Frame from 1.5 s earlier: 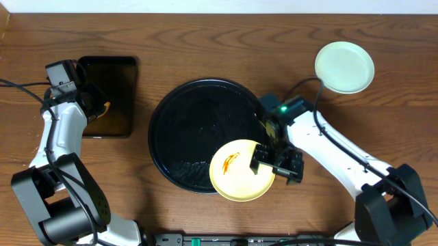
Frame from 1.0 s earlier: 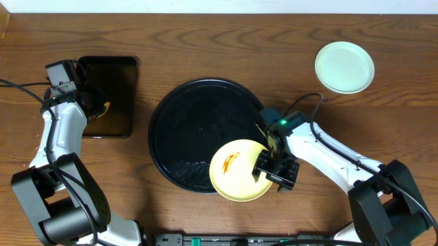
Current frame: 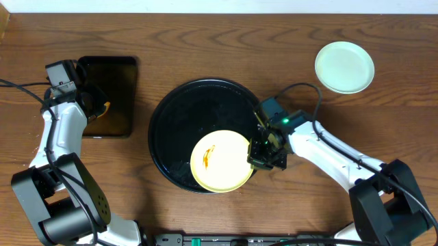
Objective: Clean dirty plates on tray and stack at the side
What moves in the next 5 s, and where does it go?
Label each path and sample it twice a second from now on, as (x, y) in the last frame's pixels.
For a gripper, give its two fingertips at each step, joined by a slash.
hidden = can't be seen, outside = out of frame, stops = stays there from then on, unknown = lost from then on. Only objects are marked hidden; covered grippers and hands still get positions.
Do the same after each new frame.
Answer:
yellow plate: (222, 161) (219, 146) (215, 131) (215, 128) (214, 125) (213, 124) (205, 125) (203, 126) (203, 123) (202, 119) (201, 118)
green and orange sponge: (97, 104) (101, 99) (104, 95) (137, 98) (171, 102) (181, 107) (182, 111) (188, 116) (190, 115) (192, 112) (195, 115)
robot's left gripper: (92, 102)/(93, 101) (93, 103)/(94, 102) (102, 94)/(103, 93) (160, 85)/(161, 85) (179, 95)/(180, 94) (178, 107)/(179, 106) (178, 108)/(179, 108) (188, 114)/(189, 113) (186, 116)/(187, 115) (187, 113)/(188, 112) (197, 115)/(198, 115)
robot's right gripper: (252, 167)/(252, 167) (245, 128)/(245, 128) (244, 124)/(244, 124) (229, 118)/(254, 116) (243, 110)/(251, 109) (236, 119)/(241, 118) (226, 116)/(230, 116) (227, 113)/(234, 113) (227, 119)/(227, 119) (226, 111)/(226, 111) (226, 111)/(226, 111)

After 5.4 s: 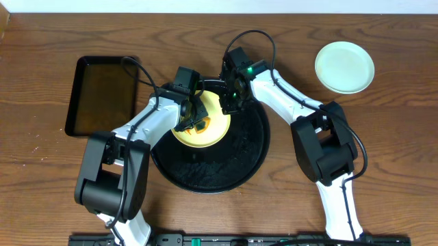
green and orange sponge: (198, 120) (198, 119) (197, 119) (189, 119) (180, 118) (186, 114) (183, 111) (180, 109) (178, 106) (183, 109) (190, 122)
robot's left gripper: (194, 119)/(195, 118) (176, 127)/(177, 126) (189, 116)/(190, 115) (192, 120)/(193, 119) (175, 118)/(176, 118) (189, 114)/(190, 114) (178, 125)/(179, 124) (172, 112)/(173, 112) (164, 99)/(165, 99) (179, 110)/(180, 110) (193, 122)/(194, 122)

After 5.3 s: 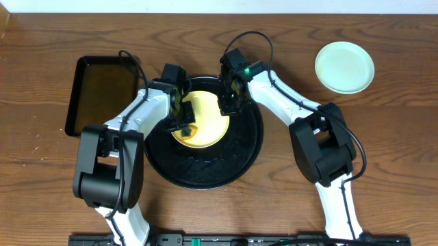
yellow plate: (198, 120) (196, 114) (203, 110) (210, 105) (215, 96) (207, 82) (210, 81) (213, 81) (266, 49) (341, 44) (347, 60)
green and orange sponge: (185, 126) (176, 106) (145, 99) (116, 95) (96, 101) (93, 105) stops
robot's left gripper: (182, 125)/(183, 125) (167, 102)/(169, 102) (146, 88)/(147, 88) (107, 86)/(109, 85) (90, 97)/(91, 97) (88, 101)/(89, 100) stops
robot's right gripper: (226, 112)/(226, 112) (225, 112)/(225, 112) (226, 112)/(226, 112) (239, 88)/(239, 88) (231, 72)/(231, 72) (214, 65)/(214, 65) (213, 70)/(213, 70) (220, 70)/(220, 70) (318, 41)/(318, 41) (382, 55)/(382, 55) (366, 58)/(375, 66)

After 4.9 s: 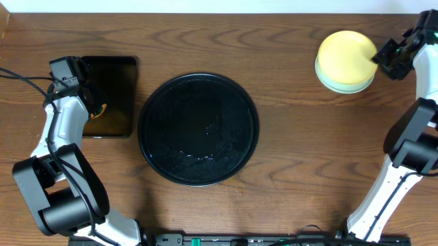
yellow plate: (348, 57) (345, 66) (346, 66) (346, 66) (346, 66) (346, 66) (346, 66) (346, 66) hidden hidden hidden
green and orange sponge: (94, 105) (92, 100) (77, 78) (100, 90) (95, 98) (114, 90) (108, 98) (104, 103) stops
robot's left gripper: (89, 102)/(90, 102) (91, 102)/(92, 101) (79, 80)/(80, 80) (95, 89)/(96, 88) (96, 100)/(97, 99) (110, 90)/(111, 89) (103, 93)/(105, 92) (87, 91)/(105, 77) (77, 84)/(101, 66) stops
robot's right gripper: (372, 58)/(381, 67) (336, 60)/(347, 66) (252, 57)/(280, 53) (209, 85)/(237, 73) (220, 79)/(248, 68) (221, 81)/(249, 71) (220, 84)/(248, 73) (215, 85)/(242, 75) (263, 90)/(300, 75) (277, 109)/(314, 94) (286, 106)/(325, 93)

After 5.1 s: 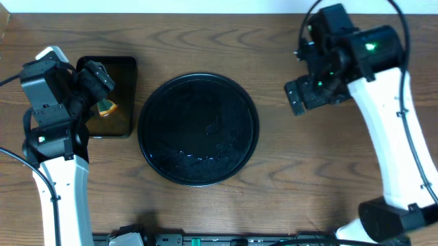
robot's left gripper: (77, 84)/(102, 66) (77, 84)/(102, 66) (77, 84)/(102, 66) (77, 84)/(102, 66) (77, 84)/(102, 66) (79, 88)/(104, 70) (114, 129)/(142, 121) (122, 140)/(150, 138) (127, 141)/(156, 142) (123, 140)/(153, 140) (121, 141)/(151, 139)
robot's right gripper: (293, 104)/(332, 92) (319, 121)/(358, 117) (316, 139)/(354, 133) (326, 139)/(365, 139) stops

